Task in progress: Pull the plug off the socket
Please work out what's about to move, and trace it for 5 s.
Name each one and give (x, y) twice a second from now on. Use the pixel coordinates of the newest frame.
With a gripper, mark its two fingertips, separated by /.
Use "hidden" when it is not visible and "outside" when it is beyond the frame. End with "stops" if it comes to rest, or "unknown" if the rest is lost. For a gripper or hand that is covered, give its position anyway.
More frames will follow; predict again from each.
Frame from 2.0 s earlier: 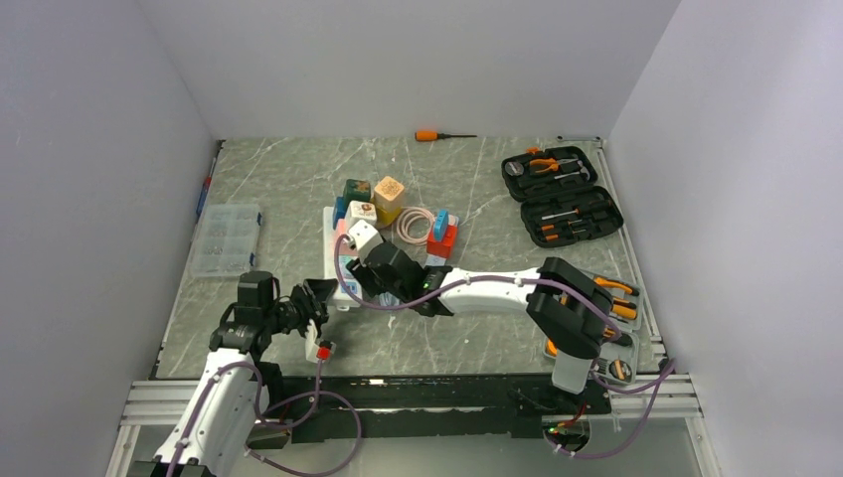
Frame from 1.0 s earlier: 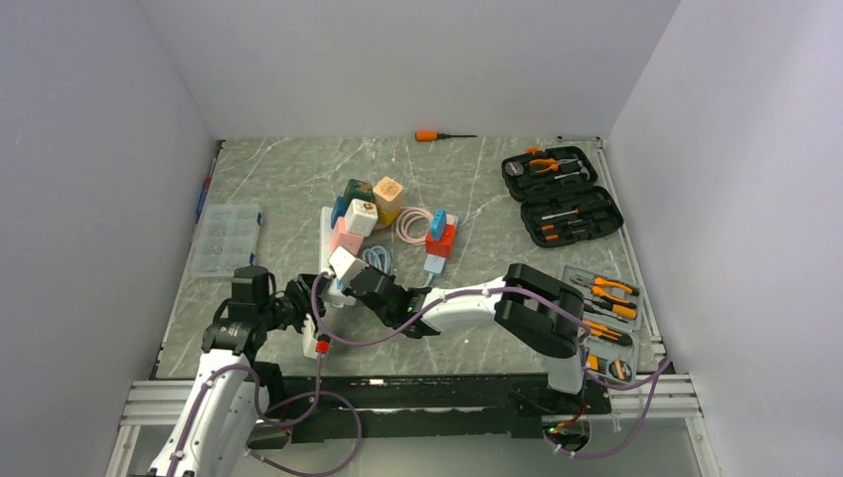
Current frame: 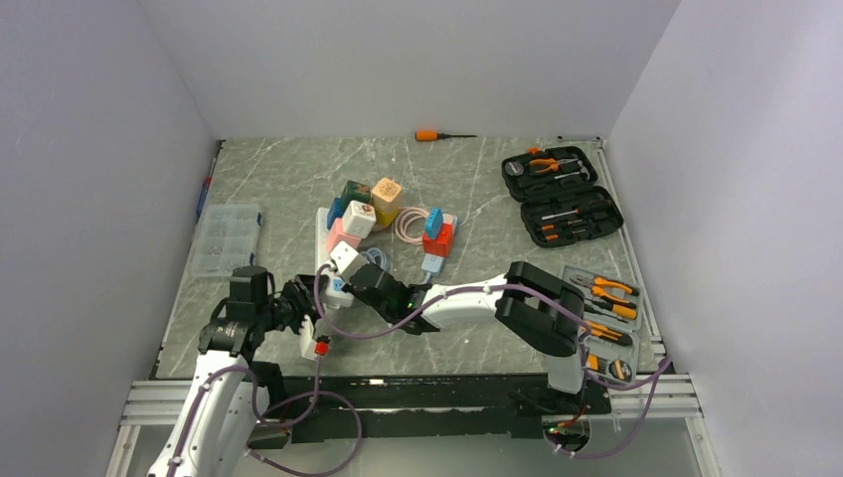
light blue round plug: (337, 283) (353, 281) (379, 277) hidden hidden (377, 333) stops
robot's left gripper: (327, 280)/(323, 289) (326, 280)/(322, 289) (326, 284)/(322, 293) (327, 281)/(323, 289) (324, 286)/(317, 302) (320, 298)/(309, 322) (306, 269)/(304, 309) (307, 253)/(322, 294) (370, 230)/(386, 264) (392, 247)/(412, 275) (401, 251)/(424, 273)
robot's right gripper: (360, 271)/(361, 270) (360, 264)/(361, 263) (387, 234)/(388, 233) (388, 288)/(389, 287) (388, 312)/(396, 304) (389, 309)/(411, 290) (430, 243)/(468, 236) (451, 242)/(489, 241) (470, 218)/(505, 227) (459, 214)/(487, 222) (453, 221)/(475, 228)

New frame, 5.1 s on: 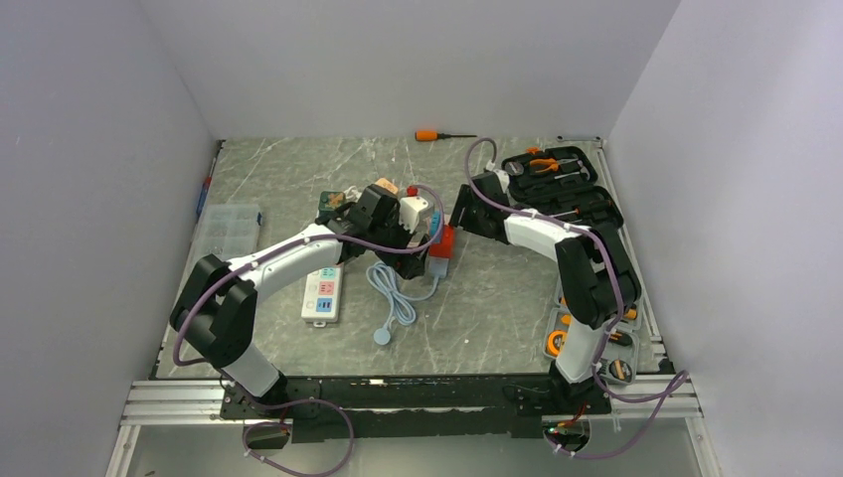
red cube adapter with blue plug: (441, 236) (424, 254) (429, 261) (429, 261) (429, 261) (429, 261) (429, 261) (429, 261) (429, 261) (427, 260) (426, 254)
light blue power strip: (441, 248) (429, 269) stops
light blue round plug: (382, 336) (360, 343) stops
coiled pink cable with plug: (415, 228) hidden hidden (407, 249) (407, 249) hidden hidden hidden hidden hidden hidden
robot's left gripper: (400, 250)/(424, 272) (394, 238)/(417, 263) (401, 250)/(422, 274) (406, 243)/(430, 268) (368, 203)/(398, 231) (397, 261)/(419, 293) (406, 266)/(434, 292) (411, 256)/(442, 277) (415, 250)/(444, 267) (421, 254)/(442, 266) (421, 239)/(441, 249)
robot's right gripper: (450, 222)/(472, 229) (426, 240)/(448, 246) (443, 247)/(468, 256) (454, 250)/(481, 260) (459, 244)/(486, 255) (456, 237)/(484, 248) (454, 242)/(480, 253) (457, 234)/(483, 245) (460, 233)/(486, 245) (462, 237)/(488, 249) (454, 239)/(478, 253)

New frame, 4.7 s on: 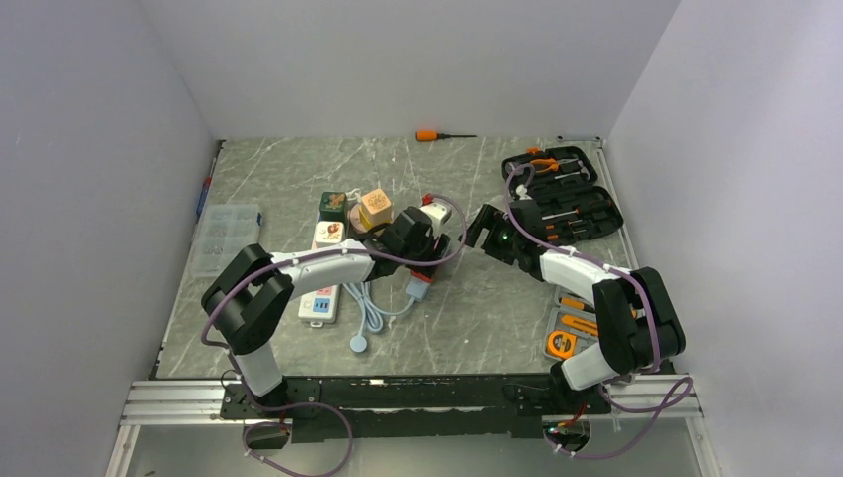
red cube adapter with blue plug: (427, 260) (426, 252) (425, 245) (425, 244) (423, 235) (422, 232) (424, 209) (423, 181) (425, 243) (437, 298) (456, 323)
light blue power strip: (427, 270) (428, 264) (429, 258) (429, 257) (428, 248) (427, 245) (432, 252) (436, 257) (442, 259) stops
light blue round plug: (358, 343) (360, 341) (361, 340) (362, 340) (366, 337) (368, 336) (372, 335) stops
robot's left gripper: (419, 253)/(440, 265) (421, 237)/(440, 248) (420, 238)/(440, 248) (419, 236)/(439, 246) (418, 229)/(439, 237) (415, 222)/(436, 231) (413, 215)/(434, 222) (416, 168)/(436, 178) (421, 249)/(434, 268) (441, 289)/(445, 314) (452, 315)/(447, 340)
robot's right gripper: (461, 237)/(487, 250) (451, 237)/(473, 252) (441, 231)/(457, 248) (437, 237)/(449, 250) (433, 230)/(440, 239) (434, 228)/(437, 233) (437, 232)/(441, 237) (445, 241)/(450, 246) (449, 243)/(454, 247) stops

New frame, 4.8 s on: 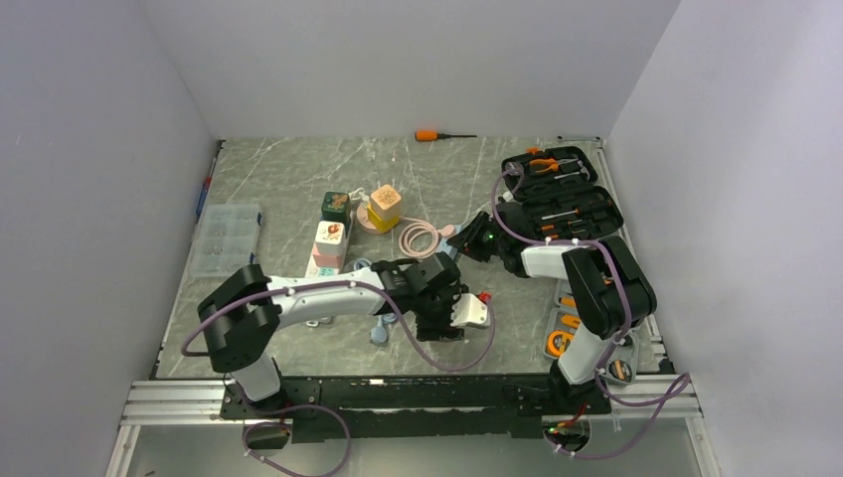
red cube adapter with blue plug: (449, 323) (472, 324) (487, 324) stops
light blue power strip: (444, 257) (444, 257) (444, 257) (442, 258) (440, 260) (437, 262) (435, 263) (433, 264) stops
round pink socket with yellow and orange cubes: (379, 209) (379, 209) (379, 209) (378, 211) (377, 213) (373, 217) (371, 217) (369, 217) (364, 217) stops
coiled pink cable with plug: (421, 238) (421, 238) hidden hidden (418, 242) (416, 246) (414, 246) (412, 245) stops
robot's left gripper: (447, 313)/(444, 339) (456, 311)/(448, 348) (455, 257)/(455, 296) (421, 208)/(425, 245) (439, 196)/(432, 232) (431, 226)/(417, 251) (423, 236)/(420, 242) (420, 235)/(418, 238) stops
robot's right gripper: (451, 242)/(456, 246) (451, 242)/(456, 246) (451, 241)/(456, 245) (448, 239)/(453, 243) (444, 237)/(450, 239) (440, 240)/(446, 242) (435, 241)/(442, 241) (433, 240)/(440, 240) (422, 241)/(439, 242) (414, 250)/(423, 249) (418, 251)/(425, 251)

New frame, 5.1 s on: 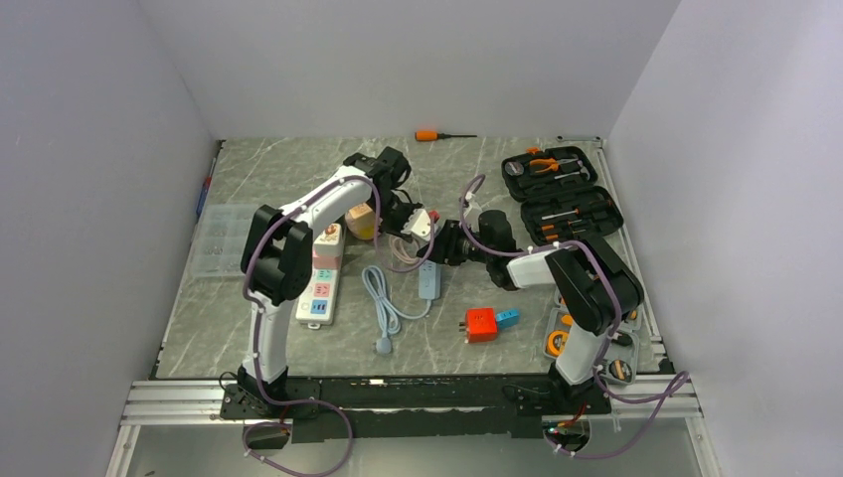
light blue round plug: (383, 345) (384, 347) (386, 348) (394, 352) (400, 354) stops
robot's left gripper: (413, 239)/(412, 242) (412, 239)/(410, 242) (411, 240)/(409, 243) (415, 242)/(413, 245) (409, 230)/(387, 259) (423, 226)/(403, 254) (412, 243)/(412, 244) stops

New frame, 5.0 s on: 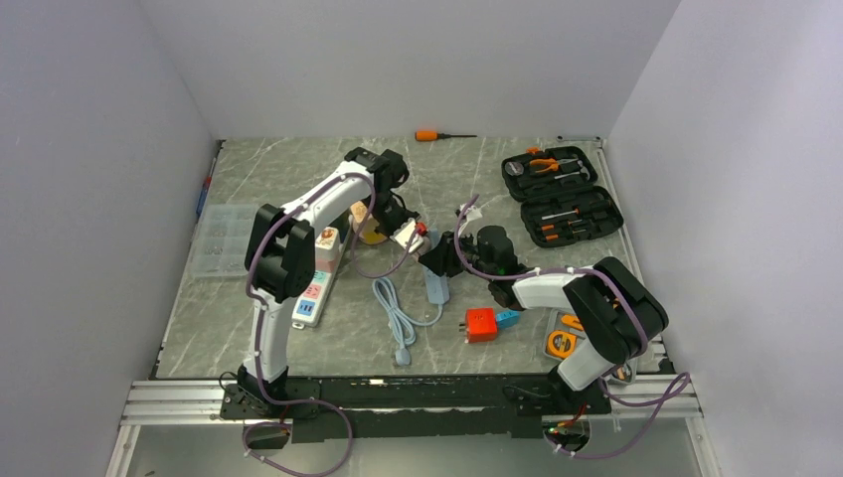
red cube adapter with blue plug: (487, 324) (487, 324) (487, 324) (487, 324) (492, 318) (502, 312) (506, 310) (506, 310) (501, 308) (493, 306) (427, 294)
light blue power strip: (436, 268) (436, 266) (440, 265) (458, 249) (469, 198) (473, 188) stops
light blue round plug: (403, 357) (403, 357) (408, 358) (440, 344) (455, 312) (476, 266) (486, 245) (486, 245) (486, 245) (486, 245) hidden
coiled pink cable with plug: (411, 250) (411, 249) (411, 249) (413, 254) (416, 248) (422, 240) stops
robot's left gripper: (412, 248)/(410, 249) (413, 246)/(411, 248) (412, 245)/(410, 247) (392, 244)/(372, 263) (398, 205)/(381, 238) (362, 217)/(356, 257) (337, 233)/(345, 271) (314, 261)/(329, 299) (306, 270)/(324, 308) (304, 274)/(322, 312) (302, 277)/(319, 315)
robot's right gripper: (422, 257)/(429, 254) (423, 256)/(429, 254) (427, 254)/(433, 253) (448, 240)/(456, 240) (463, 189)/(471, 191) (474, 165)/(483, 167) (469, 186)/(500, 194) (474, 236)/(512, 242) (491, 280)/(529, 291) (482, 295)/(509, 307) (411, 278)/(438, 288)

